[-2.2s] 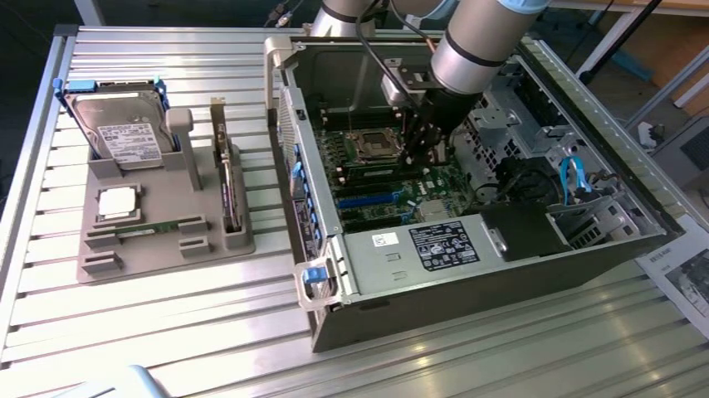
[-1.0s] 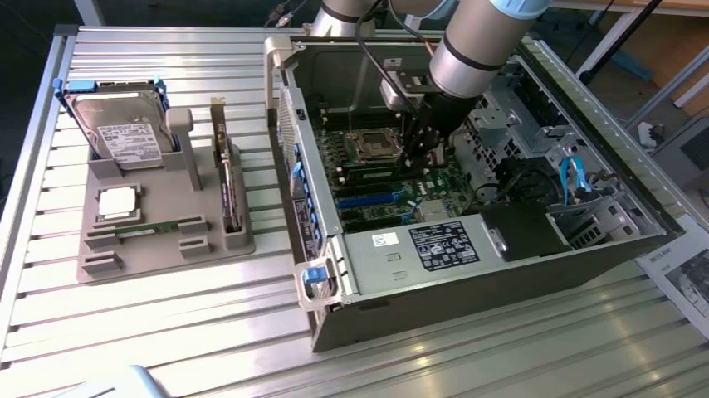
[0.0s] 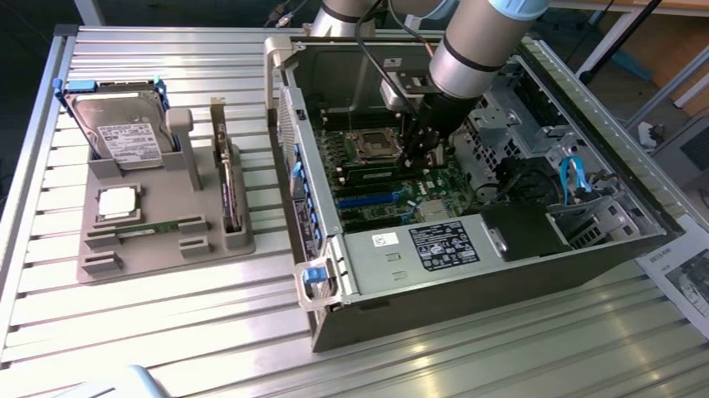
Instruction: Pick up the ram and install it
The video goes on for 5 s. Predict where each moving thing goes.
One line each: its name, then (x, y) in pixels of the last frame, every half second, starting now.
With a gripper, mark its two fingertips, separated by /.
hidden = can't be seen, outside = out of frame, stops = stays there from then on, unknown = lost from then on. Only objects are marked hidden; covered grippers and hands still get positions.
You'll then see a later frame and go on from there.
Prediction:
gripper: (397, 223)/(397, 224) (397, 223)/(397, 225) (397, 220)/(398, 228) (397, 220)/(398, 228) (397, 220)/(398, 228) (397, 218)/(398, 226) (398, 215)/(399, 223) (399, 211)/(400, 219) (400, 205)/(401, 213) (402, 196)/(403, 205) (404, 186)/(405, 194)

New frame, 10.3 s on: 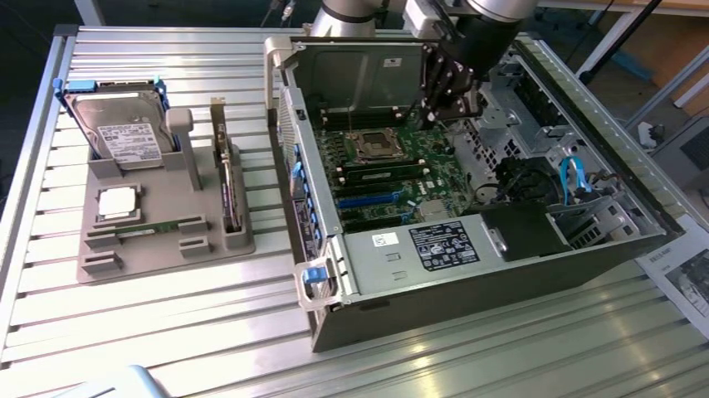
gripper: (408, 175)/(408, 175) (416, 175)/(416, 175) (428, 176)/(428, 176) (436, 176)/(436, 176) (435, 177)/(435, 177) (434, 181)/(434, 181) (433, 187)/(433, 187) (431, 193)/(432, 193) (430, 198)/(430, 198) (428, 205)/(428, 205) (427, 211)/(427, 211)

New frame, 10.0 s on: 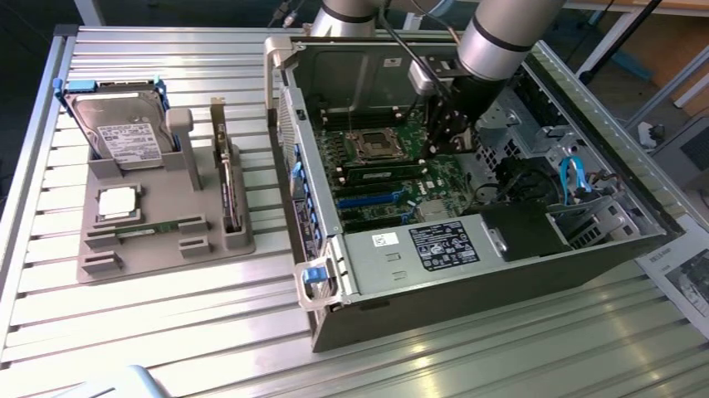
gripper: (424, 213)/(424, 213) (425, 209)/(425, 210) (425, 209)/(425, 210) (425, 209)/(425, 210) (421, 209)/(421, 209) (412, 208)/(412, 208) (400, 208)/(400, 208) (385, 207)/(385, 207) (377, 207)/(377, 207) stops

